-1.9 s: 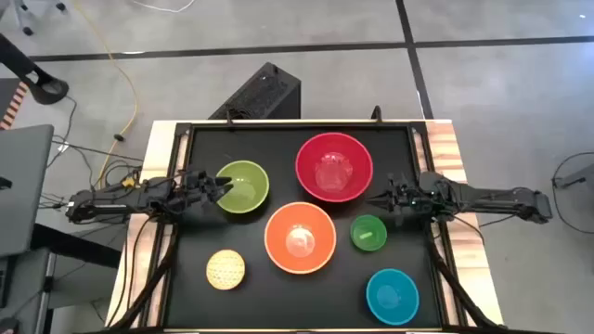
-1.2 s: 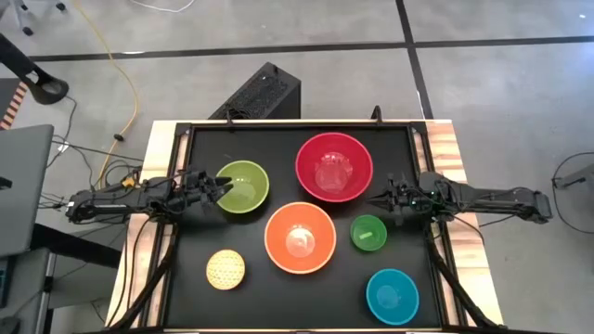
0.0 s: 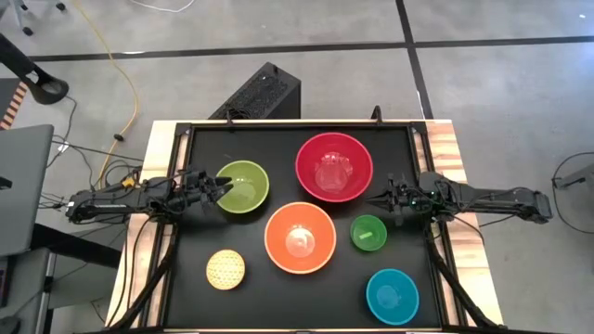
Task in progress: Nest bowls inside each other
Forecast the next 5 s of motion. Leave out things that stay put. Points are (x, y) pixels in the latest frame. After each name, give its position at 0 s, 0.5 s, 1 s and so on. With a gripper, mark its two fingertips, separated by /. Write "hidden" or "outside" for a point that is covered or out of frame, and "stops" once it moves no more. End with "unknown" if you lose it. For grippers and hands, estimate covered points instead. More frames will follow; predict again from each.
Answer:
orange bowl: (300, 238) (300, 238) (300, 238) (300, 238) (300, 238) (300, 238) (300, 238) (300, 239) (302, 241) (311, 214) (320, 187)
robot's left gripper: (232, 180)/(233, 186) (230, 175)/(231, 180) (232, 183)/(232, 186) (228, 180)/(228, 187) (241, 186)/(242, 188) (245, 182)/(246, 183) (245, 180)/(247, 186) (245, 182)/(247, 188) (244, 182)/(246, 188) stops
robot's right gripper: (365, 202)/(365, 200) (365, 202)/(365, 200) (365, 201)/(365, 199) (376, 173)/(375, 172) (339, 209)/(339, 208) (332, 232)/(334, 231) (322, 236)/(334, 231) (323, 236)/(337, 230) (329, 233)/(330, 233) (336, 183)/(337, 183) (350, 152)/(351, 152)

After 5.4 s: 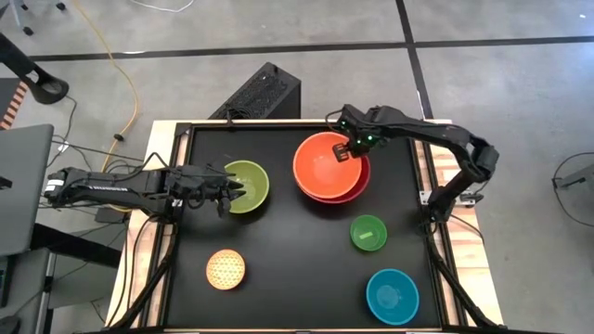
lime green bowl: (242, 186) (242, 186) (242, 186) (242, 186) (242, 186) (242, 186) (242, 186) (243, 186) (251, 169) (278, 166) (304, 164)
robot's left gripper: (245, 187)/(246, 192) (244, 187)/(246, 192) (244, 187)/(246, 192) (244, 187)/(246, 193) (243, 194)/(245, 200) (238, 198)/(240, 203) (238, 196)/(240, 201) (237, 194)/(240, 199) (238, 195)/(240, 200) (238, 197)/(240, 202) (240, 190)/(242, 196)
robot's right gripper: (351, 154)/(351, 154) (350, 157)/(352, 156) (352, 156)/(359, 154) (321, 153)/(329, 151) (255, 173)/(261, 168) (250, 166)/(258, 159) (254, 168)/(260, 160) (256, 171)/(259, 168) (261, 140)/(262, 139) (313, 112)/(314, 111) (344, 140)/(345, 140)

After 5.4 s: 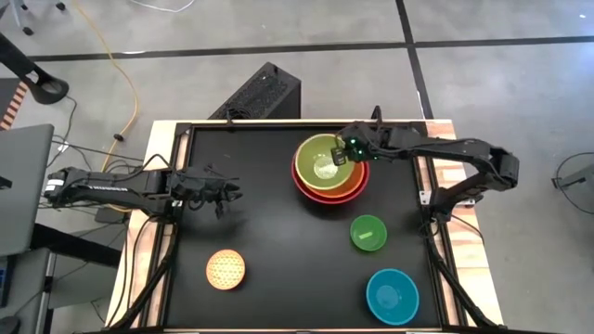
blue bowl: (393, 297) (393, 297) (393, 297) (393, 297) (393, 297) (393, 297) (393, 297) (393, 297) (394, 298) (385, 286) (339, 229)
robot's right gripper: (344, 150)/(345, 150) (347, 153)/(348, 153) (346, 155)/(352, 153) (340, 153)/(350, 148) (337, 169)/(346, 163) (371, 250)/(379, 240) (399, 277)/(409, 268) (398, 279)/(406, 269) (401, 280)/(406, 272) (402, 283)/(402, 282) (345, 199)/(345, 199)

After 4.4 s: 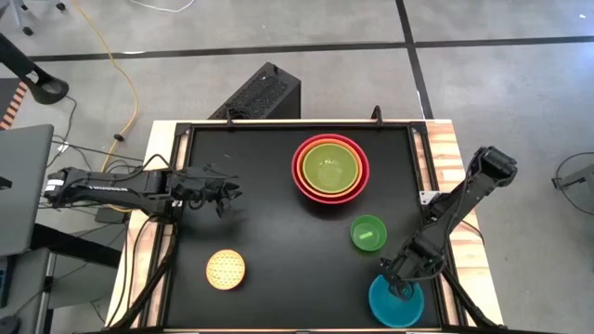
blue bowl: (396, 299) (341, 236) (334, 204) (328, 173) (329, 167) stops
robot's left gripper: (241, 188)/(243, 193) (241, 188)/(243, 193) (241, 190)/(243, 195) (239, 194)/(241, 200) (239, 196)/(241, 201) (239, 197)/(241, 202) (239, 197)/(241, 202) (239, 202)/(240, 208) (230, 236)/(227, 241) (225, 249)/(223, 255) (229, 252)/(227, 259)
robot's right gripper: (404, 282)/(404, 281) (353, 221)/(353, 221) (339, 161)/(339, 160) (341, 162)/(342, 161) (343, 163)/(344, 162) (342, 164)/(350, 162) (345, 169)/(355, 167) (354, 229)/(362, 221) (362, 246)/(371, 237) stops

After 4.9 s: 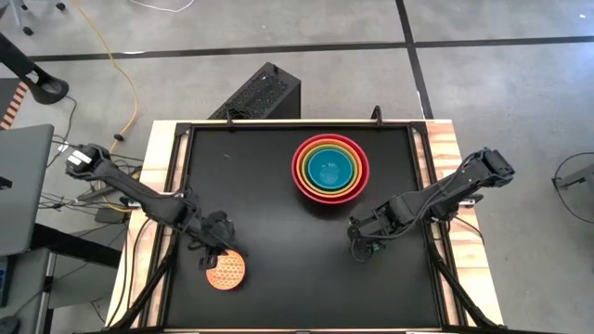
perforated yellow-orange bowl: (226, 269) (250, 241) (274, 213) (301, 185) (322, 172) (330, 165) stops
robot's left gripper: (230, 250)/(228, 257) (229, 258)/(228, 259) (247, 219)/(247, 220) (308, 170)/(308, 170) (337, 153)/(337, 153) (333, 152)/(333, 152) (332, 153)/(332, 154) (330, 150)/(331, 157) (326, 150)/(327, 158) (305, 129)/(306, 137) (279, 132)/(281, 139)
robot's right gripper: (361, 245)/(369, 235) (361, 244)/(369, 234) (358, 244)/(366, 234) (362, 254)/(372, 245) (367, 261)/(377, 253) (368, 261)/(377, 253) (368, 261)/(377, 253) (368, 261)/(377, 253) (366, 257)/(376, 248) (362, 251)/(372, 242) (342, 234)/(351, 225)

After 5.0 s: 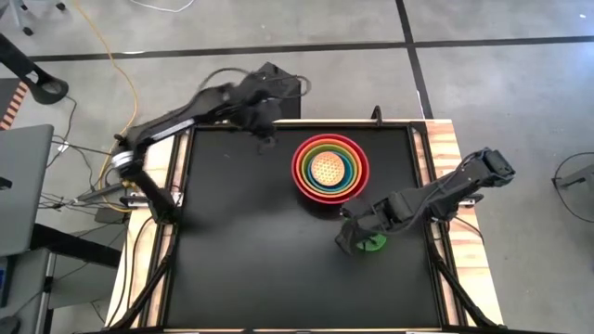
small translucent green bowl: (368, 233) (368, 233) (368, 233) (368, 233) (368, 233) (368, 233) (366, 228) (353, 201) (341, 175) (332, 166) (331, 167)
robot's left gripper: (279, 132)/(281, 139) (251, 174)/(253, 179) (244, 178)/(247, 183) (244, 177)/(247, 183) (246, 180)/(249, 187) (247, 183)/(249, 190) stops
robot's right gripper: (342, 234)/(351, 225) (307, 171)/(315, 164) (327, 159)/(327, 159) (355, 208)/(356, 206) (384, 224)/(389, 221) (375, 234)/(386, 227) (380, 229)/(383, 226) (376, 231)/(376, 231) (353, 172)/(353, 172) (345, 160)/(345, 160) (342, 160)/(342, 160)

